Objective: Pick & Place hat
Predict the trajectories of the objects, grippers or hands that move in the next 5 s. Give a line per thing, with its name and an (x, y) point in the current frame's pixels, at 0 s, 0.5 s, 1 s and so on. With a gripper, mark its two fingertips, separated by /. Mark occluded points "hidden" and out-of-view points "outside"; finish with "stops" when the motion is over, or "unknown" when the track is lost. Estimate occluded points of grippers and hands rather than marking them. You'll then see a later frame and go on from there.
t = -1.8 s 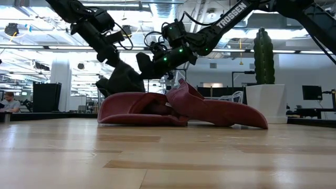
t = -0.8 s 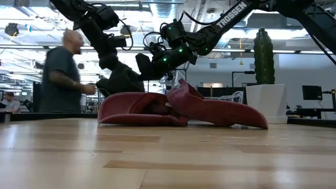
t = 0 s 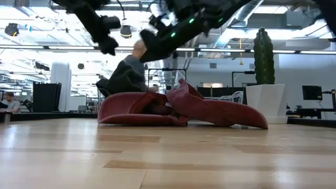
red baseball cap: (213, 107) (213, 107) (213, 107) (213, 107) (219, 89) (234, 46) (238, 21) (227, 25) (204, 0) (199, 0) (197, 0)
robot's left gripper: (113, 52)/(115, 56) (118, 28)/(113, 22) (102, 36)/(86, 30) (123, 48)/(109, 43) (133, 53)/(122, 46) (134, 49)/(124, 43) (137, 43)/(126, 36) (136, 42)/(126, 35) (135, 44)/(125, 37) (135, 44)/(125, 37) outside
robot's right gripper: (141, 61)/(141, 61) (183, 58)/(183, 58) (203, 62)/(203, 63) (220, 80)/(222, 80) (228, 126)/(231, 120) (231, 93)/(231, 93) (240, 30)/(240, 30) (232, 4)/(232, 4) outside outside outside

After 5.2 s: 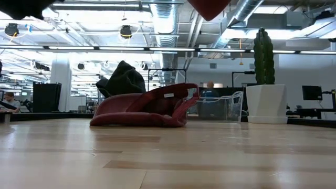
red baseball cap: (196, 0) (194, 0) (191, 0) (189, 0) (191, 0) (189, 0) (193, 0) (198, 0) (198, 0) hidden hidden

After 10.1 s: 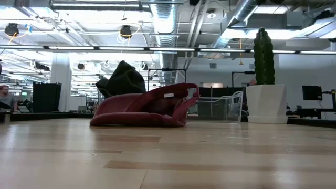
red baseball cap: hidden (129, 0) (129, 9) (130, 18) (129, 18) (128, 19) (128, 19) (133, 13) (133, 7) (134, 5) (136, 11)
robot's right gripper: outside outside (145, 15)/(145, 15) (148, 31)/(148, 31) (152, 25)/(152, 25) (153, 29)/(153, 29) (153, 30)/(153, 30) (157, 21)/(157, 21) (161, 18)/(161, 18) (160, 14)/(160, 14) (162, 22)/(162, 23)

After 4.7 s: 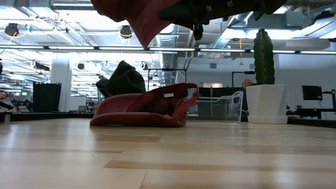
red baseball cap: (134, 5) (137, 16) (105, 19) (123, 18) (140, 23) (153, 30) (165, 38) (176, 32) (173, 34) (170, 36) (170, 40)
robot's left gripper: outside outside outside outside outside outside (176, 10)/(177, 9) (178, 6)/(179, 5) (174, 15)/(175, 14) stops
robot's right gripper: (161, 16)/(161, 16) (162, 24)/(163, 27) (167, 37)/(170, 47) (172, 40)/(175, 52) (187, 41)/(192, 44) (236, 7)/(243, 8) (271, 15)/(273, 22) (280, 56)/(280, 62) (245, 21)/(228, 35) (261, 11)/(236, 25) (271, 37)/(248, 46)

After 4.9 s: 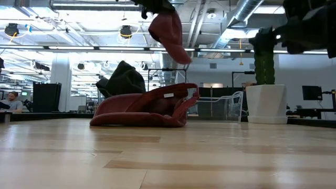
red baseball cap: (169, 36) (174, 55) (179, 74) (188, 91) (192, 98) stops
robot's left gripper: (173, 10)/(174, 9) (183, 39)/(184, 39) (184, 50)/(185, 49) (184, 50)/(186, 50) (182, 53)/(184, 53) (167, 37)/(168, 35) (119, 57)/(115, 54) (111, 85)/(105, 87) (113, 103)/(107, 106) (114, 108)/(111, 111) (111, 109)/(106, 111)
robot's right gripper: (274, 32)/(249, 40) (271, 38)/(248, 49) (281, 33)/(254, 46) (281, 33)/(254, 46) (280, 33)/(254, 46) (280, 29)/(253, 43) (277, 14)/(252, 31) (277, 10)/(251, 27) stops

